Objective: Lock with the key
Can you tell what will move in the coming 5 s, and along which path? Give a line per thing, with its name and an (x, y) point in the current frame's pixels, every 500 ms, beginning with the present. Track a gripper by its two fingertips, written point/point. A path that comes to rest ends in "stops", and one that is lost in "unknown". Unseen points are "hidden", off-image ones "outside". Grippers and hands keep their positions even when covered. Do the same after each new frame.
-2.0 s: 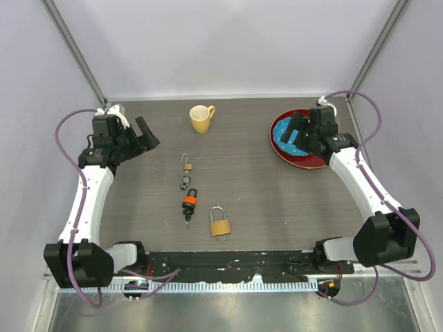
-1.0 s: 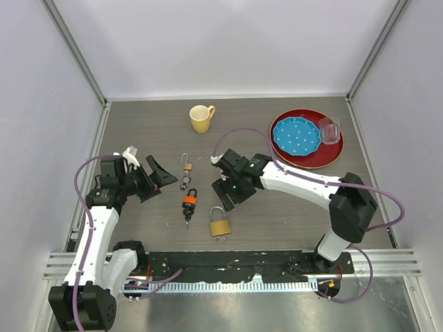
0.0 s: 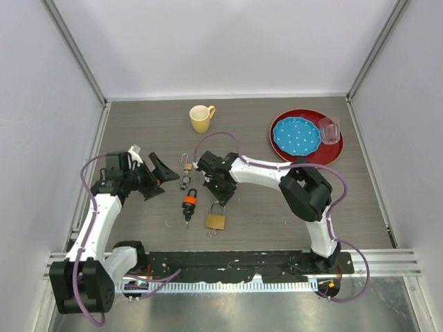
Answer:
large brass padlock: (216, 219) (224, 196) (222, 197) (221, 197) (221, 197) (221, 196) (223, 194) (224, 193) stops
robot's left gripper: (164, 189)/(178, 175) (174, 181)/(188, 169) (189, 181)/(203, 170) (204, 187)/(217, 179) (209, 197)/(220, 190) (213, 199)/(222, 194) (216, 192)/(224, 188) (218, 181)/(229, 178) (217, 183)/(227, 180) (221, 183)/(229, 180) (228, 181)/(230, 180)
robot's right gripper: (224, 202)/(225, 202) (231, 183)/(233, 182) (226, 173)/(237, 168) (232, 195)/(241, 195) (230, 200)/(236, 200) (229, 200)/(232, 200) (229, 203)/(231, 204) (234, 192)/(242, 195) (235, 185)/(241, 188) (233, 183)/(235, 185) (233, 183)/(233, 183)

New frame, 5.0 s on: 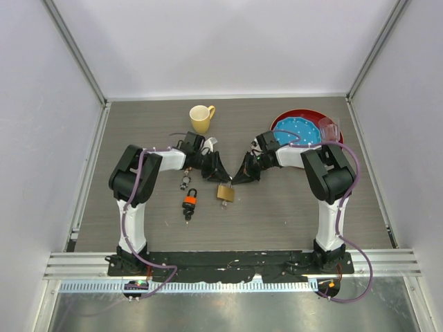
large brass padlock: (226, 191) (225, 185) (217, 156) (219, 156) stops
robot's left gripper: (228, 181)/(230, 179) (229, 174)/(230, 174) (226, 145)/(227, 145) (229, 144)/(230, 144) (231, 143)/(231, 143) (231, 141)/(231, 141) (230, 138)/(230, 138) (231, 140)/(231, 139) (231, 138)/(231, 137) (231, 138)/(231, 137) (223, 133)/(225, 130)
robot's right gripper: (233, 183)/(233, 183) (237, 177)/(239, 178) (240, 148)/(251, 155) (234, 137)/(238, 142) (227, 143)/(228, 144) (228, 139)/(229, 141) (230, 133)/(229, 137) (231, 131)/(231, 132) (230, 132)/(230, 132) (229, 133)/(229, 134) (226, 135)/(226, 135)

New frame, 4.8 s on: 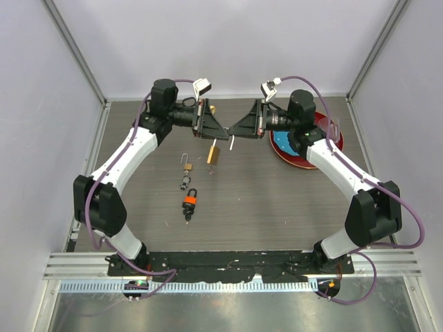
large brass padlock: (216, 151) (225, 155) (224, 152) (226, 142) (227, 137) (229, 135) (232, 135) (227, 139) (225, 150) (225, 156) (228, 155)
robot's left gripper: (228, 136)/(228, 135) (211, 126)/(215, 122) (213, 145)/(222, 141) (209, 145)/(222, 142) (213, 143)/(227, 142) (221, 144)/(233, 144) (231, 141)/(233, 141) (224, 146)/(227, 147) (219, 152)/(221, 152) (218, 164)/(220, 164) (222, 163)/(223, 163)
robot's right gripper: (228, 132)/(228, 133) (225, 139)/(225, 140) (227, 133)/(227, 134) (229, 121)/(229, 122) (230, 118)/(230, 120) (230, 117)/(230, 118) (231, 115)/(231, 116) (236, 120)/(237, 123) (240, 129)/(246, 136) (237, 129)/(241, 134) (226, 145)/(228, 147)

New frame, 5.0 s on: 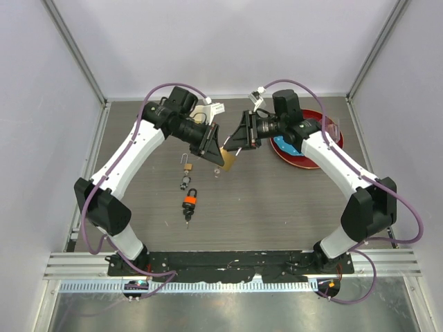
large brass padlock: (228, 155) (228, 153) (230, 140) (237, 122) (241, 116) (241, 116) (244, 118) (245, 121) stops
robot's left gripper: (222, 163)/(224, 163) (222, 161)/(223, 162) (219, 144)/(228, 145) (218, 100)/(231, 102) (233, 98)/(243, 99) (238, 120)/(246, 121) (241, 120)/(244, 121) (242, 115)/(245, 114) (242, 113)/(247, 113) (244, 120)/(247, 121) (245, 123)/(247, 123)
robot's right gripper: (225, 146)/(227, 148) (222, 144)/(223, 145) (227, 132)/(227, 133) (247, 108)/(247, 110) (248, 104)/(248, 106) (250, 107)/(250, 109) (251, 107)/(251, 109) (253, 110)/(252, 112) stops

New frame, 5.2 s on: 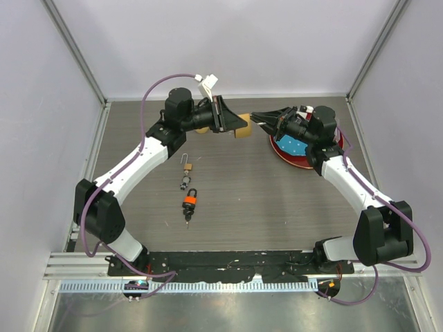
large brass padlock: (245, 124) (246, 126) (245, 128) (230, 122) (223, 125) (222, 128) (222, 129) (220, 129) (220, 130) (222, 125) (225, 126)
robot's left gripper: (245, 123)/(247, 123) (245, 128)/(247, 128) (242, 129)/(244, 129) (223, 119)/(224, 117) (219, 126)/(220, 125) (219, 130)/(220, 128) (219, 130)/(220, 129) (217, 132)/(218, 130) (217, 132)/(218, 130) (220, 126)/(221, 124) (223, 128)/(224, 126)
robot's right gripper: (254, 113)/(253, 115) (255, 114)/(254, 116) (253, 118)/(253, 121) (254, 118)/(258, 131) (250, 116)/(257, 126) (234, 126)/(239, 130) (236, 126)/(241, 129) (236, 129)/(237, 130) (236, 129)/(238, 130) (238, 125)/(240, 125) (240, 126)/(243, 126)

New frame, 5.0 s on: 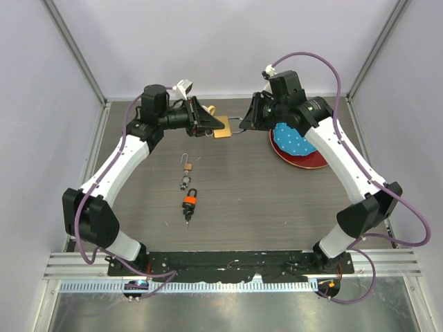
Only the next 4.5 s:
large brass padlock: (226, 127) (230, 127) (234, 128) (237, 127) (237, 129) (237, 131) (240, 123) (246, 117) (246, 116) (247, 108)
robot's left gripper: (223, 128)/(225, 126) (228, 128)/(229, 126) (233, 130)/(234, 128) (236, 129)/(238, 127) (236, 133)/(238, 131) (236, 134)/(238, 132) (240, 126)/(242, 124) (248, 120)/(249, 118) (247, 118)/(248, 116) (248, 113)/(249, 111)
robot's right gripper: (241, 126)/(243, 127) (245, 128)/(247, 128) (250, 129)/(252, 129) (252, 128)/(255, 128) (250, 132)/(253, 132) (250, 133)/(252, 133) (252, 125)/(255, 125) (256, 118)/(259, 118) (255, 116)/(259, 116) (255, 110)/(259, 110)

